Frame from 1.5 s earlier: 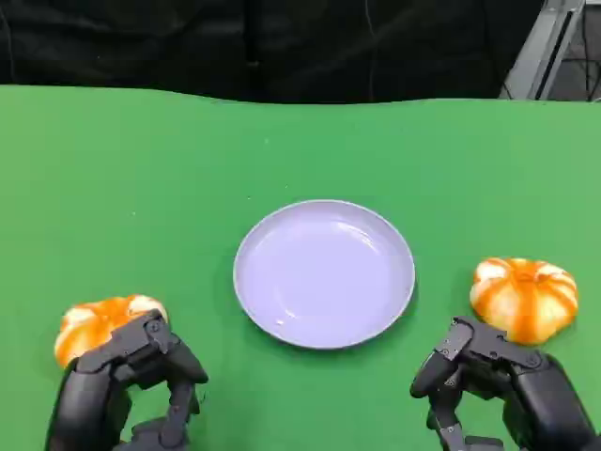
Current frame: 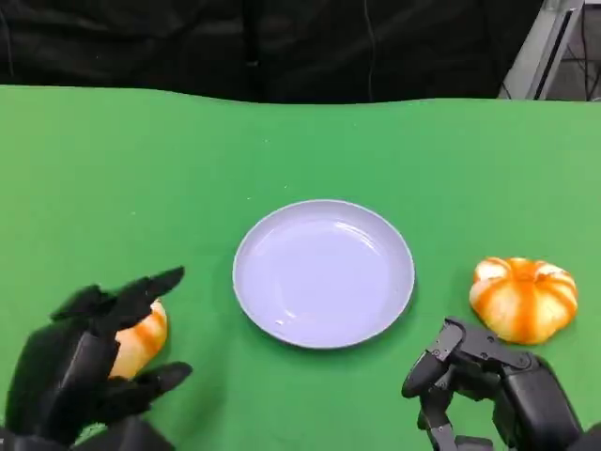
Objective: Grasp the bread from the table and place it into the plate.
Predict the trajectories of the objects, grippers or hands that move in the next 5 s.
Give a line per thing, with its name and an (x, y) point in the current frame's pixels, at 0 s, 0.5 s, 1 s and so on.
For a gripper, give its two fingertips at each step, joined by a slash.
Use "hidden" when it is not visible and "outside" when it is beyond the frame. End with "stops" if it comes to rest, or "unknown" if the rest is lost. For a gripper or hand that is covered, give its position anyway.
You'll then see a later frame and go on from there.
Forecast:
orange striped bread bun: (112, 336) (112, 336) (112, 336) (120, 326) (146, 300) (175, 270) (233, 231) (288, 235) (308, 254) (315, 272) (317, 280)
left gripper: (189, 368)/(182, 271) (162, 380)/(168, 276) (145, 381)/(155, 290) (141, 367)/(155, 293) (163, 340)/(176, 277) (190, 310)/(202, 256) (242, 273)/(257, 224) (294, 277)/(315, 222) (300, 295)/(331, 225) (281, 306)/(330, 217) (271, 315)/(299, 208)
right gripper: (439, 382)/(407, 393) (433, 382)/(400, 393) (431, 386)/(398, 396) (431, 387)/(398, 397) (431, 386)/(398, 396) (430, 384)/(397, 393) (430, 383)/(397, 393) (429, 386)/(396, 396) stops

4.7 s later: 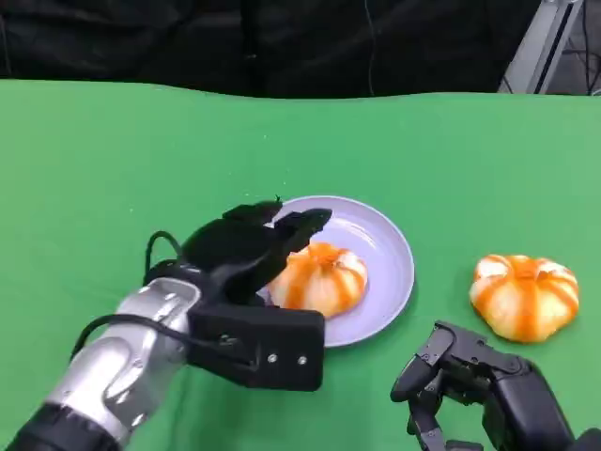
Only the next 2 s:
left gripper: (274, 310)/(330, 213) (269, 318)/(278, 204) (200, 343)/(236, 309) (174, 356)/(215, 358) (176, 358)/(210, 365)
right gripper: (428, 388)/(394, 397) (428, 387)/(394, 397) (429, 387)/(395, 397) (437, 387)/(403, 397) (445, 387)/(411, 397)

